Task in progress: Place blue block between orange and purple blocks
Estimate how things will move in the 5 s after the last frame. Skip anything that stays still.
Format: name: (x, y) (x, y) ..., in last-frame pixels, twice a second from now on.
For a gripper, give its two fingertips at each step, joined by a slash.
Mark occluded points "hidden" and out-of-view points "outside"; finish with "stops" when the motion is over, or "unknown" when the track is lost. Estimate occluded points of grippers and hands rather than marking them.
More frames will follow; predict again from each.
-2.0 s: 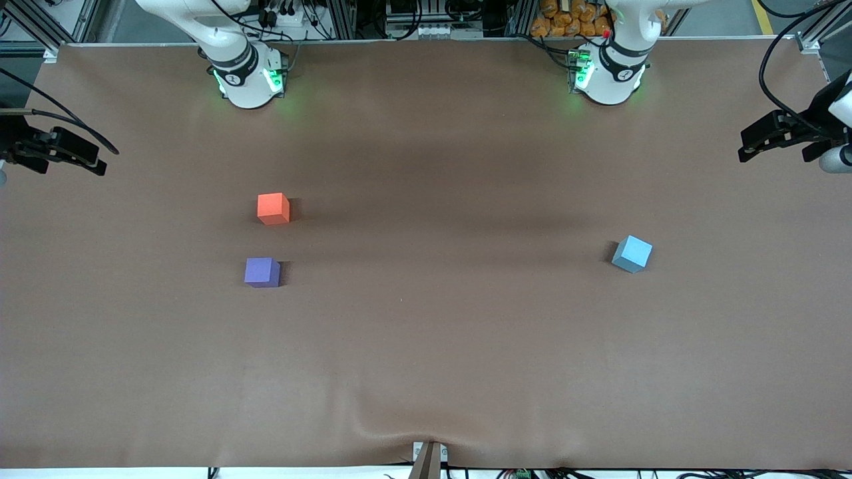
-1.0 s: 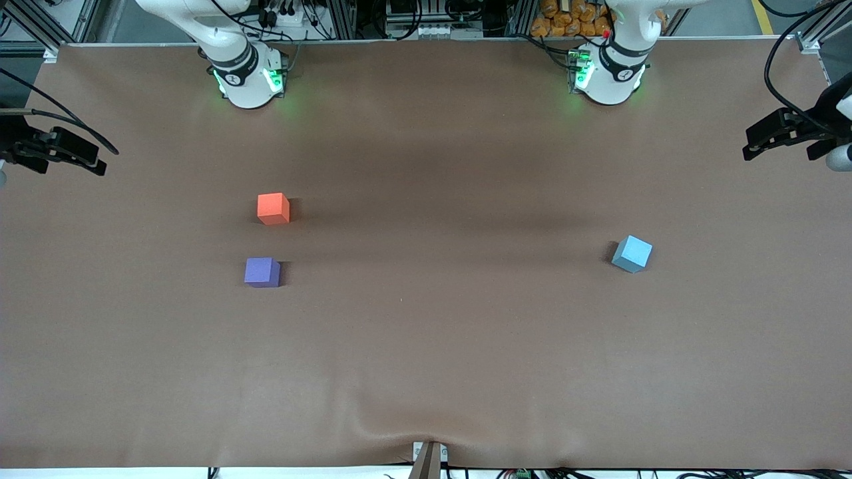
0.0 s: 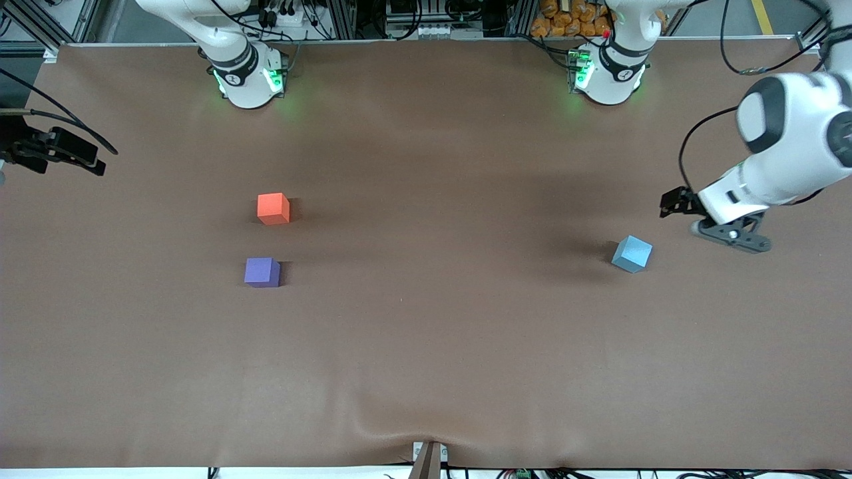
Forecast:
light blue block: (632, 254) (632, 254) (632, 254) (632, 255) (631, 255) (631, 255) (621, 257) (598, 261) (535, 261) (460, 255) (402, 249)
robot's left gripper: (663, 215)/(703, 227) (643, 236)/(677, 250) (633, 241)/(666, 256) (625, 246)/(658, 261) (626, 247)/(658, 263) (621, 247)/(653, 263) (618, 247)/(643, 260) (612, 253)/(630, 262) (522, 254)/(542, 260) (433, 254)/(454, 254) (389, 249)/(409, 247)
robot's right gripper: (48, 169)/(102, 171) (48, 169)/(102, 171) (48, 169)/(102, 171) (48, 169)/(102, 171) (48, 169)/(102, 171) (48, 169)/(102, 171) (48, 169)/(102, 171) (49, 167)/(103, 169) (49, 167)/(103, 169) (50, 168)/(103, 170) (109, 204)/(157, 203)

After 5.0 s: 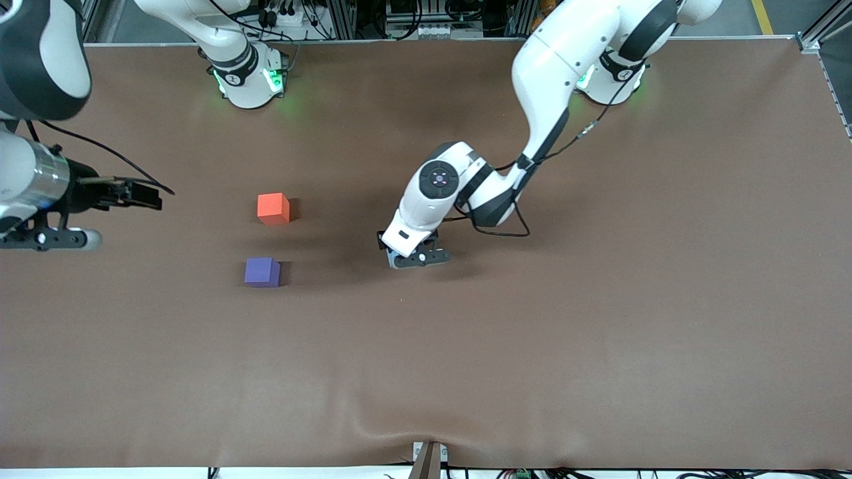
light blue block: (399, 249) hidden (399, 247) (399, 247) (399, 247) (399, 247) (399, 247) (399, 247) (399, 247) (399, 247) (380, 257)
robot's left gripper: (389, 249)/(408, 246) (379, 249)/(412, 244) (427, 252)/(467, 241) (554, 255)/(596, 235) (666, 241)/(712, 227) (696, 226)/(742, 214) (692, 204)/(739, 193) (687, 171)/(737, 164) (703, 153)/(757, 152) (719, 137)/(778, 140) (730, 139)/(788, 139)
robot's right gripper: (110, 205)/(158, 205) (165, 241)/(210, 240) (252, 264)/(293, 259) (329, 262)/(368, 256) (387, 244)/(422, 243) (380, 248)/(415, 247) (384, 247)/(419, 246) (386, 247)/(421, 246) (382, 252)/(417, 248) (384, 252)/(411, 249) (371, 260)/(393, 261)

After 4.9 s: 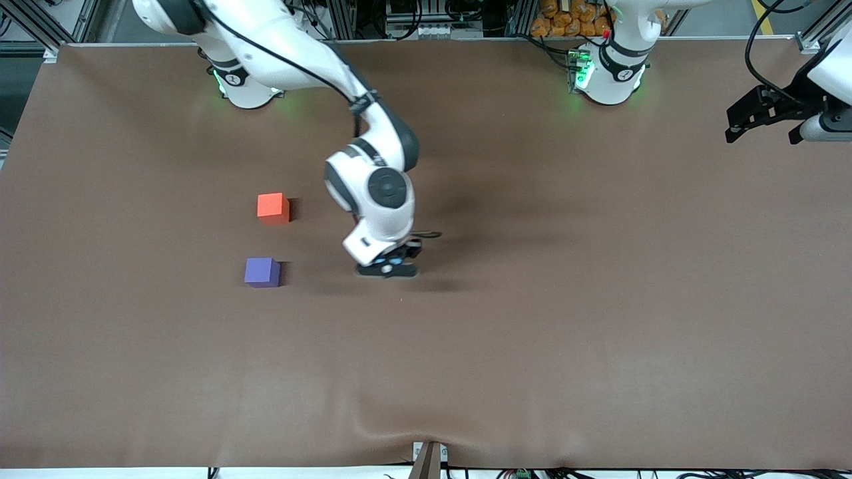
light blue block: (390, 257) (291, 259) (266, 241) (265, 230) (266, 234) (268, 236) stops
robot's right gripper: (378, 258)/(400, 259) (277, 256)/(300, 260) (249, 241)/(270, 244) (248, 227)/(268, 231) (249, 234)/(269, 237) (254, 237)/(274, 239) (257, 240)/(277, 242) (253, 239)/(281, 242) (242, 233)/(278, 237) (203, 235)/(244, 240) (91, 216)/(141, 216)

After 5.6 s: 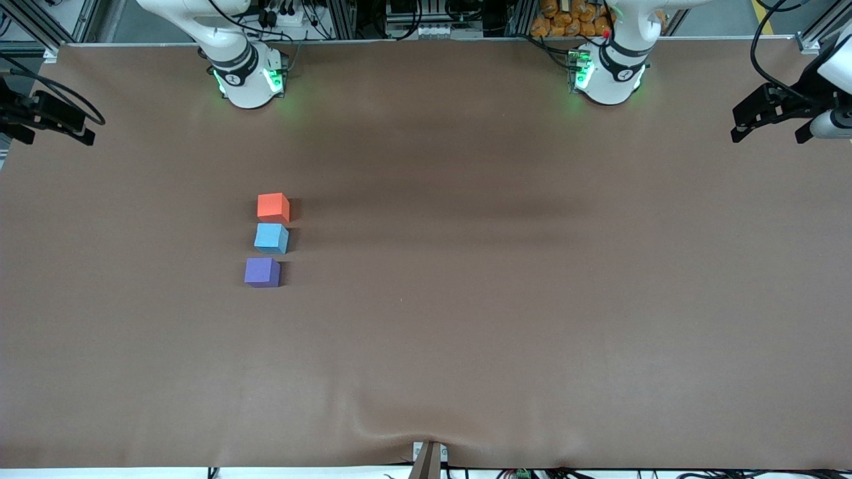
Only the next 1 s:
robot's right gripper: (36, 140)/(92, 140) (38, 147)/(91, 151) (38, 154)/(90, 159)

